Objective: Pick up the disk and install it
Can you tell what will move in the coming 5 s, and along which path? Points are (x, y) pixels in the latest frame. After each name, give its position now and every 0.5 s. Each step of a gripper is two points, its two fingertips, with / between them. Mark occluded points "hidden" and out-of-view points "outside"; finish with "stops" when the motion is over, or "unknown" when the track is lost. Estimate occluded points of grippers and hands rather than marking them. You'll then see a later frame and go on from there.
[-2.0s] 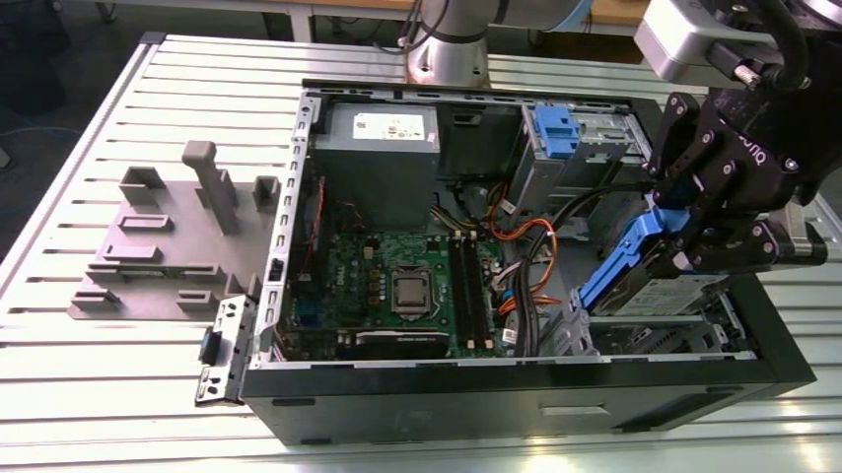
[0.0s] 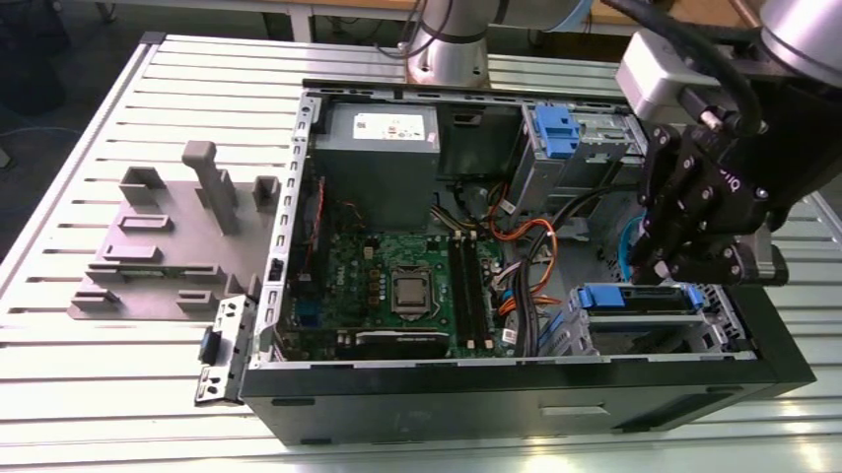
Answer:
gripper: (638, 259)/(647, 283) (636, 275)/(638, 278) (632, 282)/(632, 282) (633, 283)/(633, 284) (633, 283)/(633, 284) (633, 284)/(634, 284) (646, 284)/(647, 285) (660, 286)/(661, 286) (672, 287)/(672, 288) (680, 288)/(680, 288) (682, 288)/(682, 288)

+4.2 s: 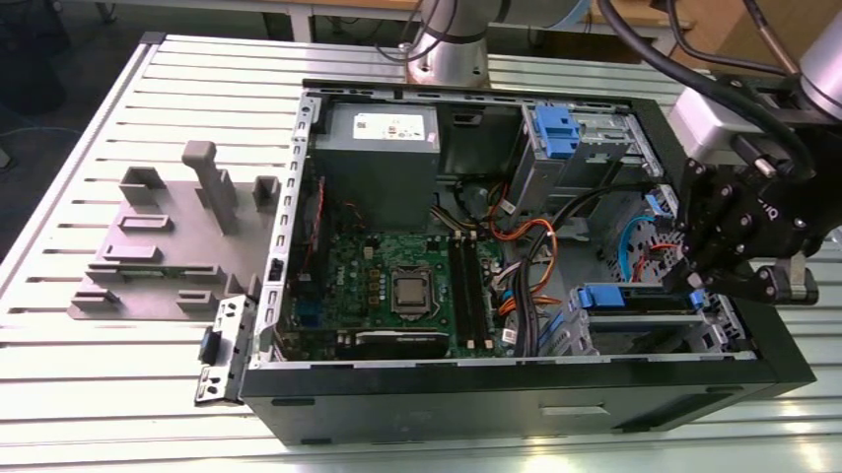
gripper: (675, 287)/(676, 288) (681, 288)/(682, 288) (682, 288)/(682, 288) (685, 285)/(685, 286) (688, 282)/(688, 282) (692, 277)/(692, 278) (695, 272)/(695, 272) (694, 267)/(694, 268) (695, 264)/(695, 265) stops

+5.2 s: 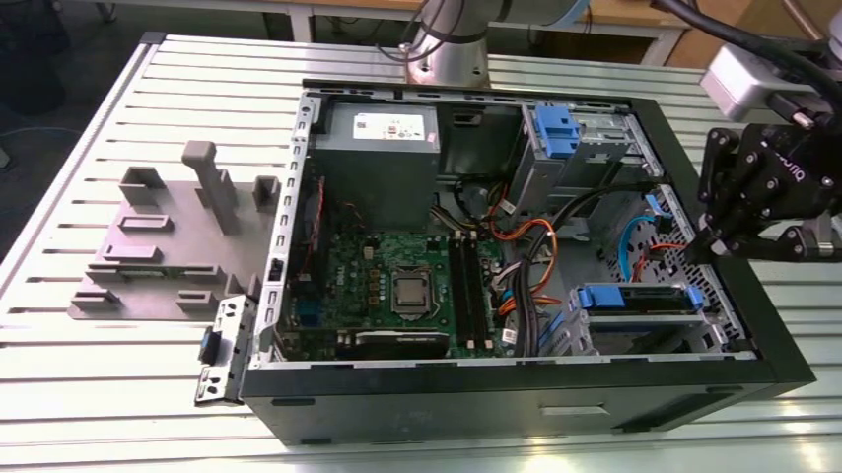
gripper: (698, 257)/(699, 258) (697, 250)/(704, 263) (700, 248)/(707, 261) (701, 249)/(708, 262) (701, 249)/(710, 262) (699, 245)/(712, 265) (697, 244)/(710, 264) stops

